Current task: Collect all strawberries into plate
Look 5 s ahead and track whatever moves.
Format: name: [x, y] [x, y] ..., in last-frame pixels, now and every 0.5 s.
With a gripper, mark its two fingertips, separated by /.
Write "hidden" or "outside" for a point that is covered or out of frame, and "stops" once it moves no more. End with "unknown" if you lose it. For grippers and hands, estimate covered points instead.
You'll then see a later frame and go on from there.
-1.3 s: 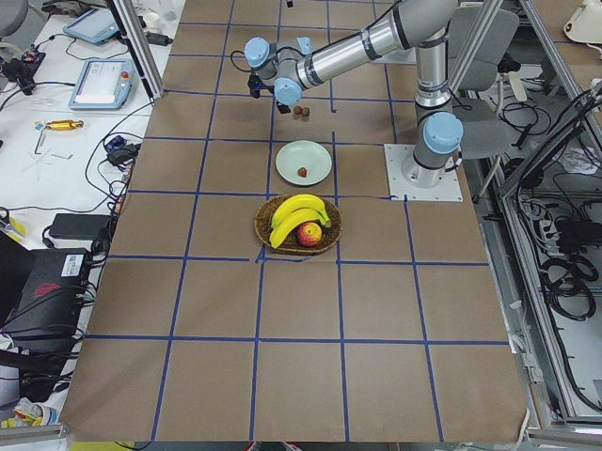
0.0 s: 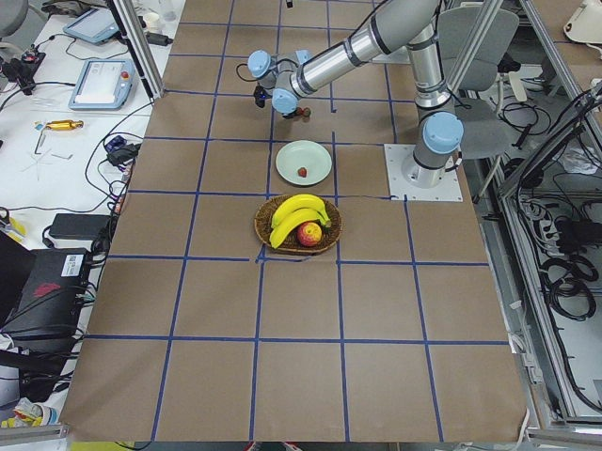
red strawberry: [297, 111] [296, 109] [294, 127] [293, 146] [284, 159] [290, 154] [296, 149] stops
robot's left gripper: [295, 117]/[294, 110] [292, 115]/[292, 109] [283, 116]/[284, 111] [287, 148]/[288, 143] [291, 160]/[293, 150] [287, 154]/[291, 136] [292, 131]/[292, 114] [297, 118]/[298, 100] [304, 118]/[307, 101] [311, 119]/[314, 105] [308, 118]/[310, 108]

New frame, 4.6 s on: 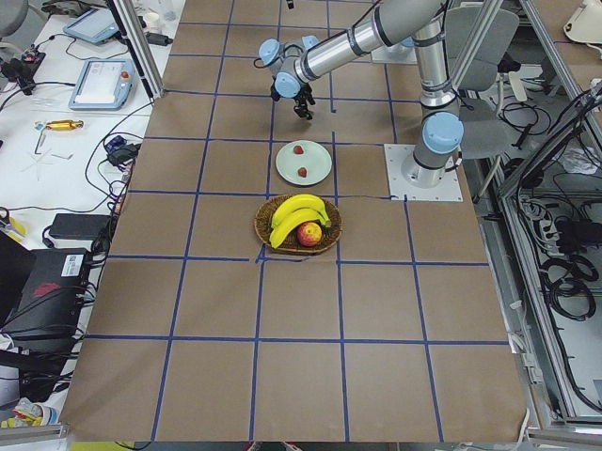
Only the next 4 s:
red strawberry: [306, 113] [302, 112] [298, 110] [295, 120] [293, 139] [294, 157] [294, 175] stops
robot's left gripper: [311, 120]/[314, 106] [307, 117]/[309, 110] [303, 116]/[305, 111] [298, 125]/[300, 119] [296, 146]/[300, 140] [291, 152]/[299, 140] [278, 139]/[290, 124] [276, 117]/[281, 100] [279, 101]/[281, 83]
robot's right gripper: [291, 10]/outside [291, 10]/outside [291, 10]/outside [291, 10]/outside [292, 9]/outside [293, 8]/outside [295, 5]/outside [290, 2]/outside outside

